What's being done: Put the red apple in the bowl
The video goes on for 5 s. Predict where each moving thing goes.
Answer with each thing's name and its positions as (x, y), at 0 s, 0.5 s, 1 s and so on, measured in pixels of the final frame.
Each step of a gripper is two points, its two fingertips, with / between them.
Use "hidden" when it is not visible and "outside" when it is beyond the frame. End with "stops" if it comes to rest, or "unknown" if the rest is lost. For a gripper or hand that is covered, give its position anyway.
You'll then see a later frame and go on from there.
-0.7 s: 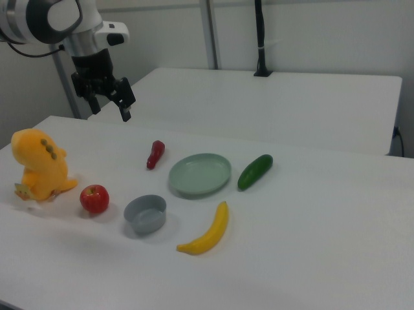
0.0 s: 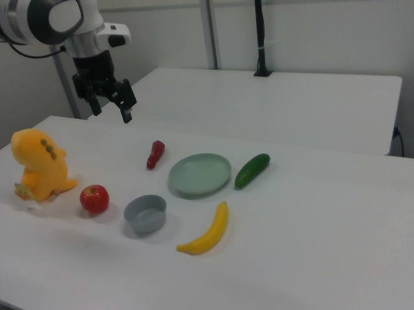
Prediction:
gripper: (128, 121)/(100, 114) (129, 121)/(101, 115) (115, 141)/(87, 136) (97, 164)/(69, 159) (97, 178)/(69, 175) (104, 184)/(77, 181) (104, 194)/(78, 190) (104, 198)/(78, 194) (105, 201)/(81, 200) (106, 200)/(82, 199) (106, 199)/(85, 199)

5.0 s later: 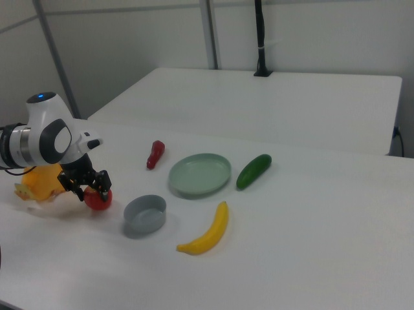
red apple: (98, 196) (99, 179) (101, 161) (106, 138) (115, 141) (125, 163) (135, 182) (142, 198) (146, 207) stops
gripper: (106, 199)/(85, 199) (106, 190)/(86, 190) (108, 166)/(88, 165) (117, 137)/(94, 133) (115, 139)/(91, 135) (131, 165)/(107, 161) (146, 189)/(124, 185) (153, 208)/(132, 204) (155, 211)/(131, 206) (153, 195)/(127, 187) (140, 135)/(112, 127)

